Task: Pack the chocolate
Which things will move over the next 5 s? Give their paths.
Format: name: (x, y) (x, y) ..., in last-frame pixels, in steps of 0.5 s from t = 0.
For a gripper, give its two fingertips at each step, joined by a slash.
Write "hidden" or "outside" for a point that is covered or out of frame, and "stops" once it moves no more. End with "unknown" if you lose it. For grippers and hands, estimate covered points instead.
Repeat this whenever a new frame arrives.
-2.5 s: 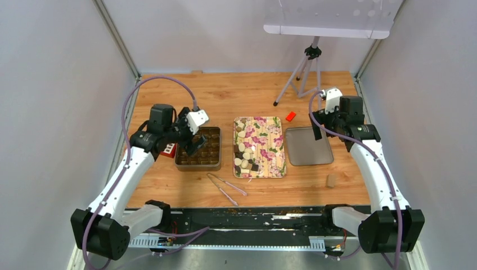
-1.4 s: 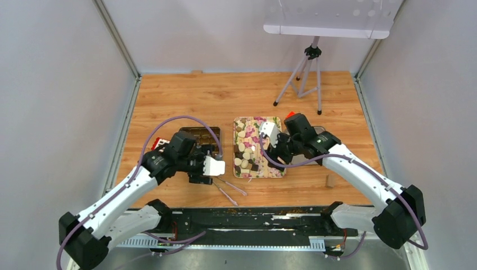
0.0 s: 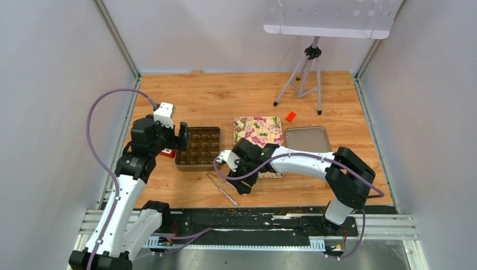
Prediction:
metal tongs with pink tips: (227, 188) (236, 180) (244, 171) (248, 160) (250, 147) (250, 142) (249, 140) (249, 139) (249, 139) (246, 139) (244, 139)
robot's left gripper: (168, 129)/(189, 134) (168, 129)/(189, 134) (190, 127)/(205, 140) (219, 89)/(226, 109) (234, 114)/(234, 135) (237, 127)/(234, 148) (240, 129)/(236, 148) (242, 129)/(239, 146) (244, 131)/(241, 143) (243, 138)/(242, 142) (235, 138)/(235, 142)
robot's right gripper: (240, 193)/(244, 182) (241, 191)/(243, 185) (256, 181)/(256, 180) (268, 157)/(268, 156) (268, 145)/(268, 144) (264, 142)/(264, 141) (263, 139)/(263, 138) (262, 139)/(262, 138) (261, 138)/(261, 137) (263, 148)/(267, 133) (291, 144)/(299, 130)

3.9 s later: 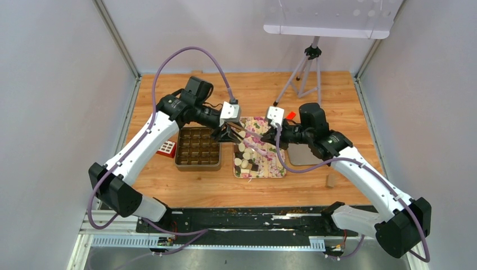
metal tongs with pink tips: (249, 139) (247, 139) (244, 139) (240, 128) (236, 112) (240, 109) stops
robot's left gripper: (244, 131)/(241, 143) (243, 137)/(242, 141) (236, 138)/(236, 142) (234, 121)/(236, 125) (230, 114)/(236, 118) (238, 107)/(242, 108) (238, 107)/(243, 109) (238, 108)/(243, 109) (239, 111)/(243, 112) stops
robot's right gripper: (261, 138)/(261, 138) (261, 147)/(264, 134) (291, 144)/(299, 129) (288, 145)/(297, 133) (288, 144)/(296, 133) (287, 146)/(296, 135) (287, 146)/(296, 135) (288, 146)/(296, 136) (288, 148)/(296, 138) stops

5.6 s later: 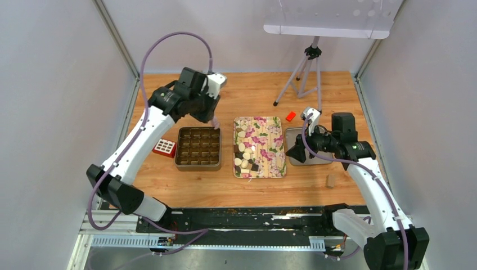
metal tongs with pink tips: (212, 116) (211, 118) (210, 120) (210, 121) (221, 118) (234, 115) (241, 117) (242, 117) (244, 115) stops
robot's left gripper: (209, 115)/(212, 117) (203, 121)/(207, 123) (207, 119)/(211, 121) (207, 118)/(211, 120) (210, 115)/(213, 116) (233, 115)/(236, 117) (238, 112)/(244, 116) (241, 112)/(246, 115) (244, 109)/(249, 112) (244, 109)/(249, 113) (244, 113)/(246, 115)

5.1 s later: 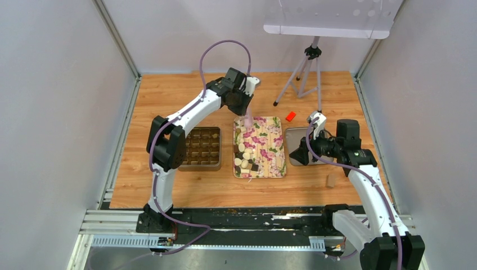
metal tongs with pink tips: (247, 113) (255, 104) (255, 102) (256, 103) (257, 104) (257, 105) (258, 104) (256, 104) (253, 104) (245, 117) (244, 129)
robot's left gripper: (245, 113)/(246, 114) (246, 112)/(246, 112) (223, 106)/(233, 111) (205, 114)/(221, 124) (202, 122)/(218, 132) (204, 122)/(220, 132) (207, 123)/(221, 133) (206, 123)/(221, 133) (204, 119)/(220, 130) (216, 107)/(223, 130) (236, 120)/(234, 140)
robot's right gripper: (289, 155)/(298, 146) (289, 155)/(298, 146) (286, 127)/(292, 120) (262, 112)/(266, 105) (259, 116)/(263, 109) (260, 117)/(264, 110) (256, 111)/(260, 105) (257, 113)/(260, 109) (259, 110)/(259, 110) (259, 126)/(259, 125) (259, 139)/(259, 139)

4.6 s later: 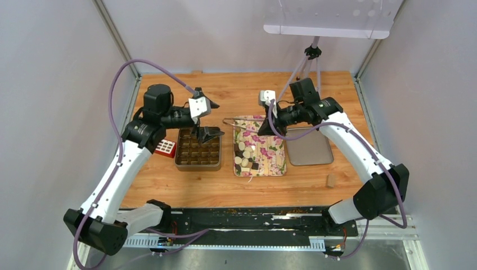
metal tongs with pink tips: (244, 124) (244, 130) (244, 129) (244, 128) (244, 128) (244, 134) (242, 134) (238, 131) (235, 126) (248, 128) (257, 129)
robot's left gripper: (220, 108)/(224, 132) (238, 121)/(236, 140) (239, 122)/(238, 138) (240, 122)/(240, 133) (240, 125)/(240, 132) (236, 130)/(236, 135) (235, 128)/(236, 133) (233, 130)/(235, 133) (230, 117)/(235, 122) (236, 113)/(240, 117) (243, 118)/(247, 123)
robot's right gripper: (258, 133)/(258, 132) (258, 139)/(258, 138) (258, 137)/(258, 136) (257, 137)/(257, 136) (256, 137)/(256, 136) (270, 140)/(271, 129) (279, 141)/(281, 131) (279, 141)/(281, 132) (279, 143)/(281, 134) (281, 144)/(283, 136) (286, 135)/(292, 129)

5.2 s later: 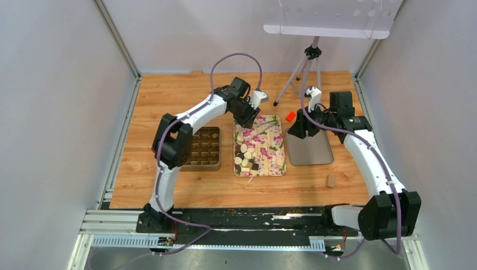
metal tongs with pink tips: (257, 129) (257, 129) (259, 125) (261, 100) (263, 93) (262, 103) (261, 117) (256, 125) (255, 129) (254, 126) (252, 123)
robot's left gripper: (249, 124)/(252, 128) (257, 127)/(257, 128) (256, 123)/(256, 123) (257, 92)/(257, 92) (261, 94)/(261, 94) (251, 95)/(255, 98) (236, 105)/(239, 128) (256, 122)/(254, 142) (259, 128)/(258, 134) (257, 121)/(257, 125) (252, 116)/(253, 119)
robot's right gripper: (288, 132)/(294, 127) (289, 139)/(296, 135) (287, 134)/(294, 132) (269, 106)/(272, 105) (257, 106)/(258, 105) (255, 111)/(256, 111) (259, 141)/(259, 140) (257, 146)/(257, 145) (258, 143)/(258, 142) (270, 144)/(270, 136) (264, 144)/(266, 129)

